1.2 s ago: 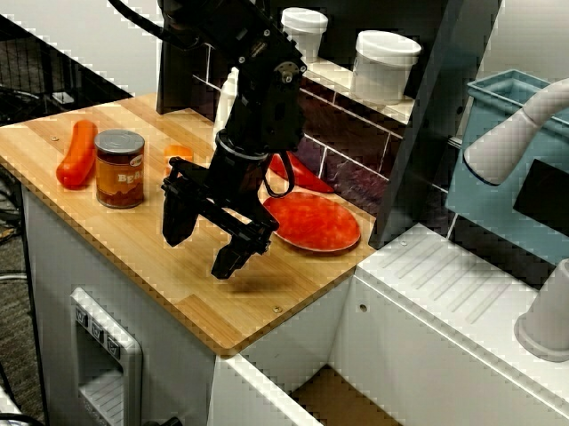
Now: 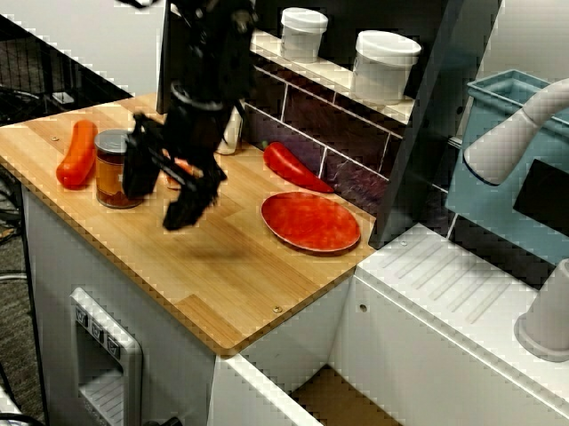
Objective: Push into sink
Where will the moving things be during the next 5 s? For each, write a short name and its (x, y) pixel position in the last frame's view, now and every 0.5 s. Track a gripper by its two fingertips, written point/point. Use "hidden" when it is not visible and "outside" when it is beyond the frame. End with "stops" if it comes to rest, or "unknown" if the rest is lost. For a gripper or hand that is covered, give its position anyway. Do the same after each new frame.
can of beans: (119, 169) (119, 169) (119, 169) (119, 169) (119, 169) (119, 169) (119, 169) (119, 169) (119, 169) (122, 170) (139, 179)
black robot gripper: (133, 195)/(171, 226) (126, 133)/(161, 159) (118, 71)/(151, 92) (95, 89)/(123, 106) (79, 100)/(103, 116) (72, 101)/(95, 121) (65, 102)/(86, 126) (51, 110)/(70, 137) (47, 122)/(63, 146) (59, 140)/(71, 152) (79, 160)/(90, 169)

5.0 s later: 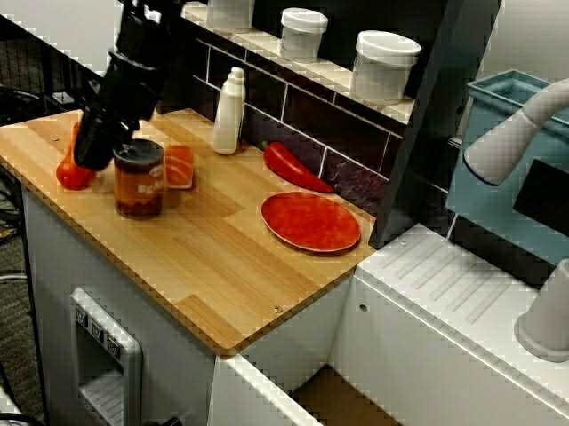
can of beans: (139, 179) (169, 202) (175, 205) (175, 205) (175, 205) (185, 209) (223, 230) (273, 264) (295, 280) hidden hidden
black robot gripper: (79, 160)/(90, 169) (103, 185)/(117, 193) (108, 193)/(122, 202) (93, 168)/(106, 176) (80, 155)/(94, 162) (108, 181)/(121, 188) (156, 216)/(169, 224) (196, 252)/(210, 261) (209, 270)/(224, 281) (206, 268)/(222, 279) (200, 264)/(217, 276)

